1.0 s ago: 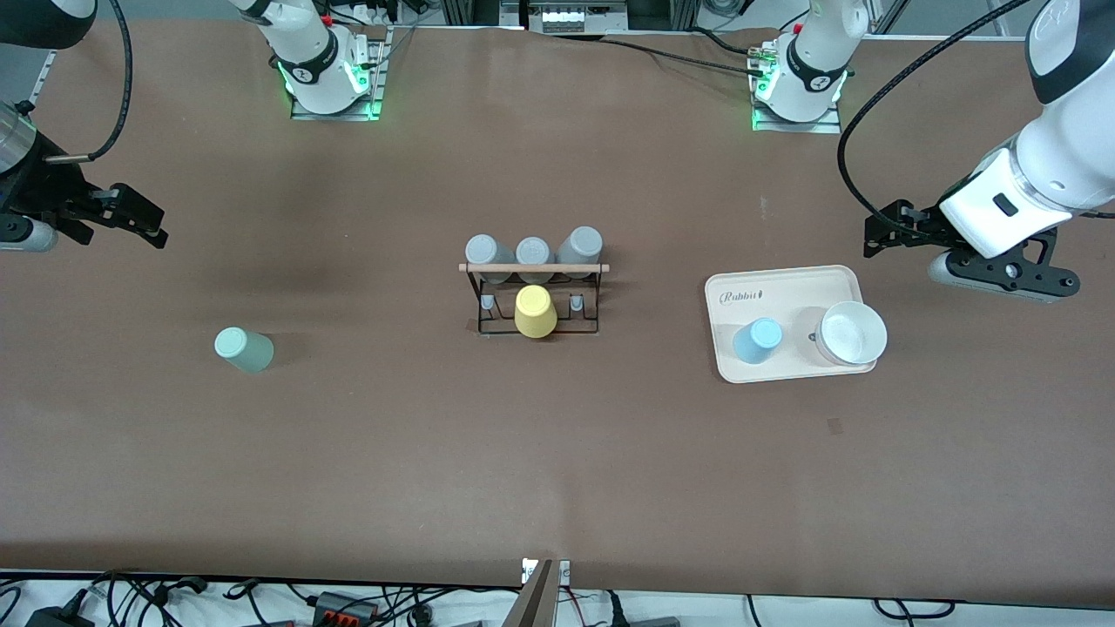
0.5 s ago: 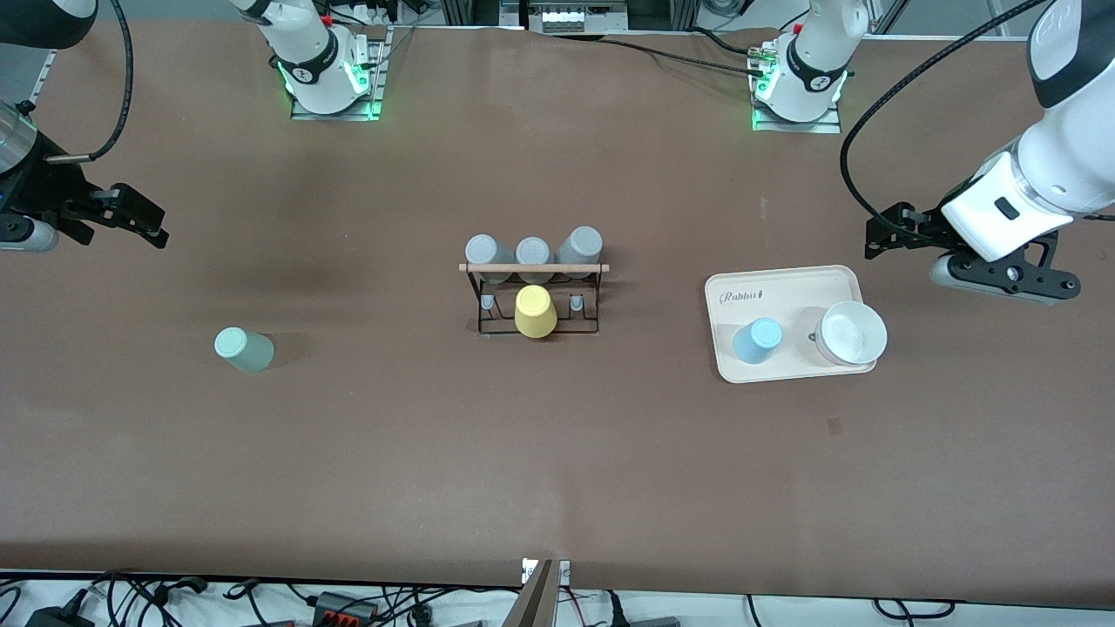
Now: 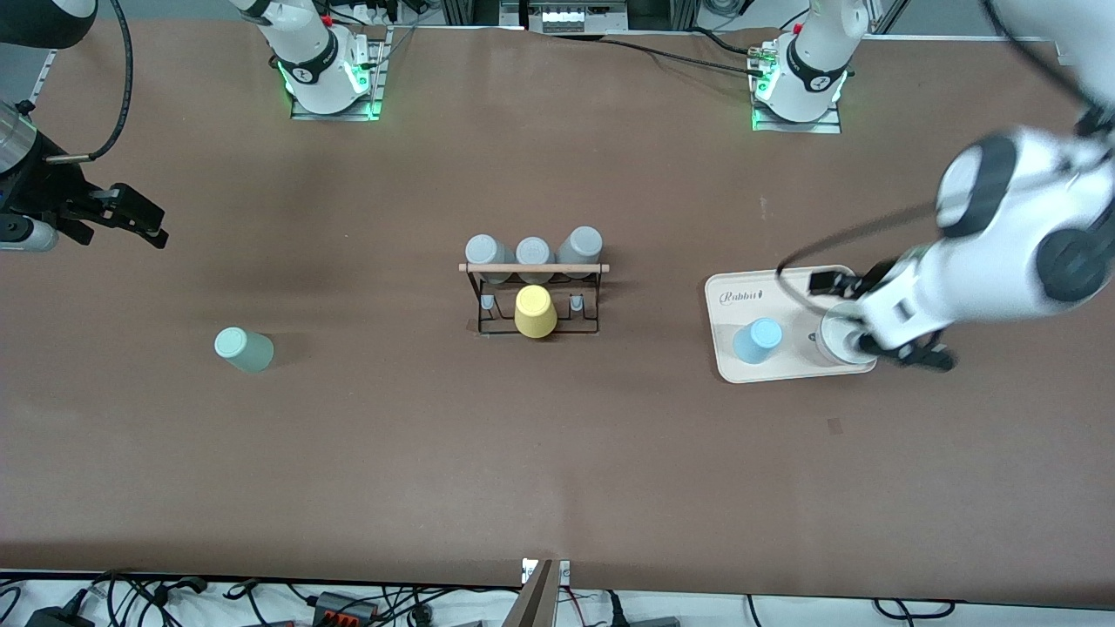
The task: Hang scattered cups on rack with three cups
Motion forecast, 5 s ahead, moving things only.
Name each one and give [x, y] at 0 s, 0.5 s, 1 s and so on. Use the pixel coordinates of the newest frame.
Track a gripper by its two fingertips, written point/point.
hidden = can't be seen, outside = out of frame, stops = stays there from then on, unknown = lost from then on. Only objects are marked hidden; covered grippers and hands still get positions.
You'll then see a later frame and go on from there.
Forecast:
light blue cup: [756, 340] [756, 340] [756, 340] [755, 341] [736, 343] [658, 332] [580, 319] hidden hidden hidden hidden
robot's left gripper: [811, 292]/[865, 304] [763, 338]/[810, 348] [742, 335]/[787, 348] [741, 330]/[779, 340] [731, 327]/[765, 338] [647, 305]/[684, 319] [573, 287]/[610, 298] [571, 293]/[607, 304] [565, 294]/[601, 303] [555, 288]/[594, 298] [661, 345]/[719, 347]
robot's right gripper: [92, 239]/[160, 242] [92, 239]/[160, 242] [92, 239]/[160, 242] [92, 239]/[160, 242] [90, 239]/[159, 242] [104, 251]/[170, 255] [154, 303]/[214, 303] [185, 349]/[236, 343] [205, 348]/[253, 342] [212, 348]/[255, 341] [217, 350]/[249, 345]

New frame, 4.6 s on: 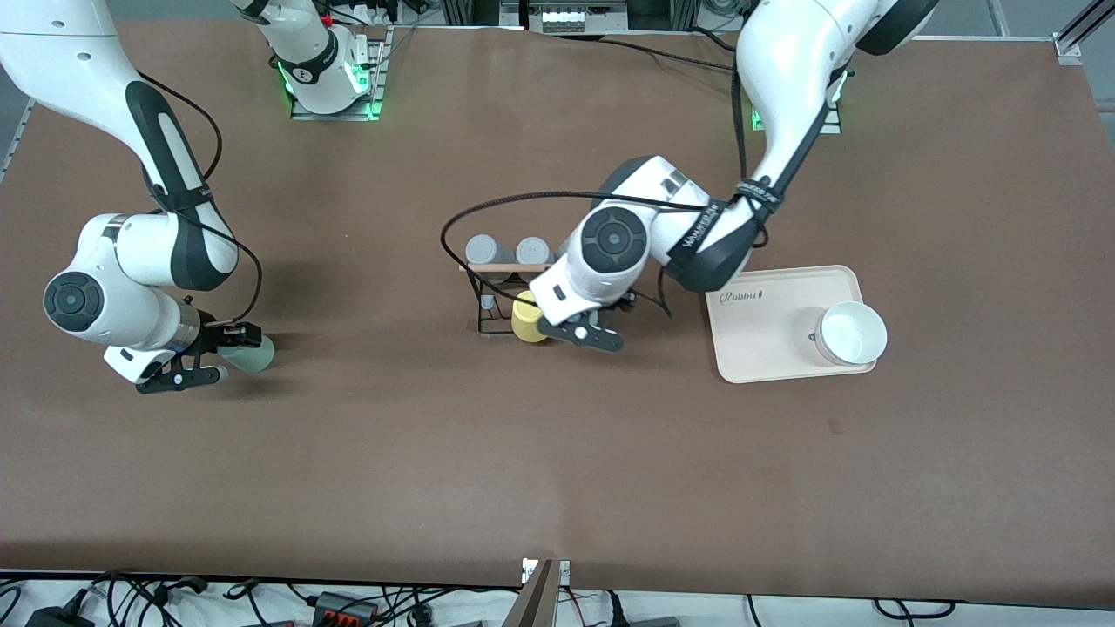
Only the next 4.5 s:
pale green cup: [247, 348] [267, 347] [304, 343] [411, 325] [466, 312] [480, 314] [494, 316] stops
robot's left gripper: [560, 295]/[605, 306] [696, 353]/[755, 351] [844, 314]/[910, 302] [842, 284]/[908, 278] [880, 288]/[947, 287] [882, 279]/[949, 274] [878, 279]/[945, 274] stops
robot's right gripper: [215, 347]/[254, 342] [216, 351]/[249, 346] [273, 339]/[309, 337] [391, 309]/[428, 314] [442, 290]/[477, 300] [462, 290]/[495, 300] [475, 299]/[507, 309] [454, 309]/[505, 319] [284, 332]/[345, 337] [130, 295]/[195, 304]

